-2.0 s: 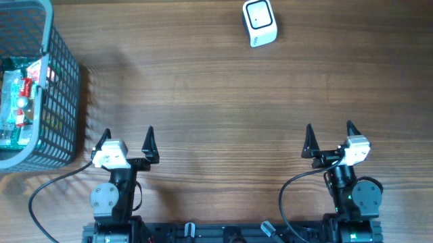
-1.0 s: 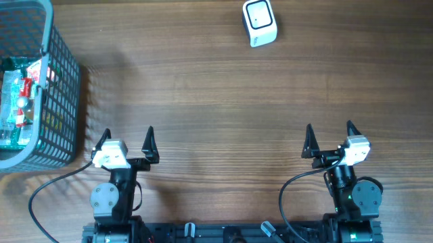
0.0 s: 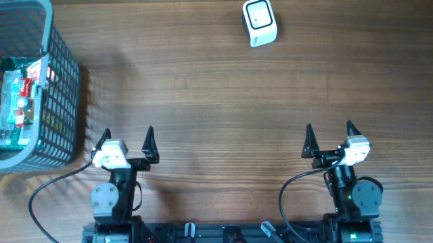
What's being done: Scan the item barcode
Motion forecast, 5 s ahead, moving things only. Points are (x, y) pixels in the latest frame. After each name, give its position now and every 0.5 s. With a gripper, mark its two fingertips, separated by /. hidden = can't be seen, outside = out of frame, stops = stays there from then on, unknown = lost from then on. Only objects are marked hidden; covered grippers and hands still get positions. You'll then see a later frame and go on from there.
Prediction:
robot's left gripper: (110, 129)/(145, 126) (117, 121)/(153, 125) (76, 126)/(129, 156) outside (147, 27)/(148, 27) (77, 40)/(106, 30) outside outside/(20, 68) (21, 115)/(47, 91) (24, 111)/(45, 93) (31, 113)/(47, 98)

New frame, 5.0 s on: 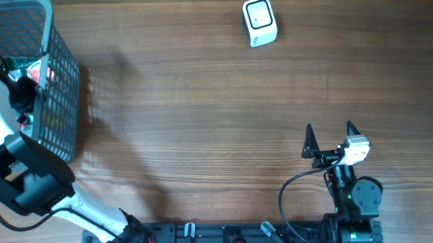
small yellow bottle with silver cap: hidden hidden hidden (110, 26) (222, 82) hidden (277, 120) stops
robot's left gripper: (31, 113)/(47, 98) (37, 108)/(44, 102) outside (42, 12)/(52, 6) (221, 64)/(230, 62) (267, 103)/(276, 103) (276, 111)/(285, 111) (268, 113)/(295, 113) (208, 7)/(251, 6) outside/(3, 11) (15, 70)/(45, 50)

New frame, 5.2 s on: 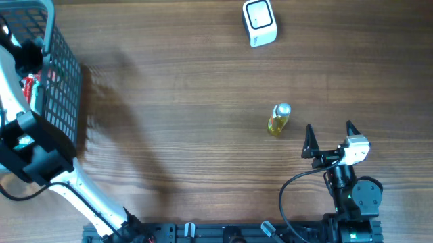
red and white tissue pack: (42, 72) (45, 73) hidden hidden (208, 95) (241, 120) stops
jar with green lid: hidden hidden hidden hidden (212, 97) (241, 122) stops
large green and white packet: (20, 103) (20, 103) (20, 103) (20, 103) (20, 103) (20, 103) (20, 103) (20, 103) (20, 103) (20, 103) (18, 94)
thin red sachet: (26, 101) hidden (24, 102) (24, 102) (24, 102) (24, 102) (24, 102) (24, 102) (24, 102) (24, 102) (20, 91)
robot's left gripper: (27, 78)/(55, 59) (47, 82)/(65, 69) (18, 53)/(31, 43) (65, 40)/(82, 31) (227, 105)/(242, 106) (236, 117)/(251, 118) (229, 117)/(256, 117) (110, 21)/(153, 18) outside (9, 107)/(45, 107) (29, 106)/(40, 107)

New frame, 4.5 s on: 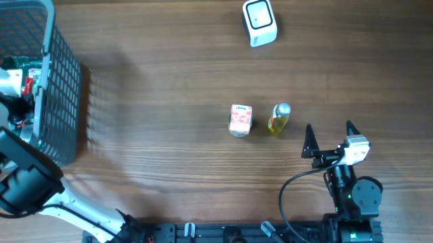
red and white tissue pack: (241, 119) (241, 119) (241, 119) (241, 119) (241, 119) (241, 119) (241, 119) (241, 119) (241, 119) (235, 115) (219, 114)
large green and white packet: (20, 103) (18, 94) (19, 79) (91, 70) (171, 95) (147, 106) (144, 110) stops
thin red sachet: (24, 102) (20, 91) (16, 82) hidden (177, 86) (156, 106) (171, 108) hidden hidden hidden (175, 109)
small pale teal packet: (20, 101) hidden hidden hidden hidden hidden (147, 109) (147, 109) (147, 109) (147, 109) hidden
robot's left gripper: (9, 107)/(45, 107) (29, 106)/(40, 107) outside (112, 42)/(113, 42) (177, 96)/(178, 96) (150, 104)/(151, 104) (140, 96)/(169, 98) (210, 102)/(222, 104) (230, 121)/(238, 122) (235, 121)/(235, 121) (184, 109)/(184, 109)

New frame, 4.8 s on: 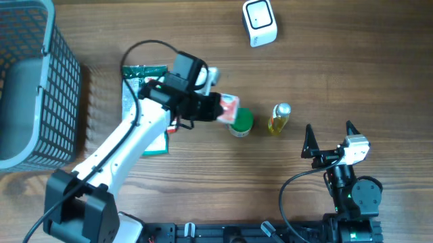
red and white tissue pack: (227, 109) (207, 123) (186, 137) (178, 142) (178, 142) (178, 142) (178, 142) (178, 142) (178, 143) (189, 135) (204, 123)
robot's left gripper: (222, 111)/(222, 111) (173, 109)/(173, 109) (162, 130)/(182, 131) (140, 91)/(172, 89) (120, 93)/(152, 87) stops
robot's right gripper: (309, 125)/(346, 121) (309, 125)/(346, 121) (309, 125)/(346, 121) (309, 125)/(346, 121) (302, 128)/(334, 124) (320, 108)/(346, 108) (276, 125)/(299, 127) (173, 149)/(192, 144) (180, 146)/(190, 143) (201, 131)/(207, 129) (187, 121)/(198, 117)

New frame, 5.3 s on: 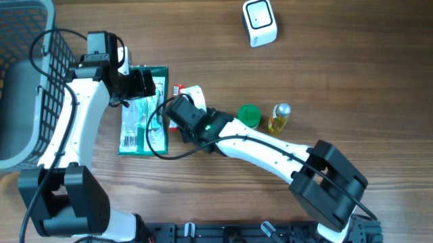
red and white tissue pack: hidden hidden hidden hidden hidden (211, 126) (205, 124) (198, 121) (191, 125) (187, 133) (189, 132)
robot's right gripper: (188, 121)/(200, 117) (193, 128)/(205, 124) (206, 131)/(217, 126) (200, 131)/(212, 126) (197, 132)/(208, 127) (198, 133)/(210, 127) (201, 131)/(207, 127) (201, 125)/(201, 125) (188, 125)/(188, 125) (186, 131)/(188, 131) (191, 122)/(196, 121)

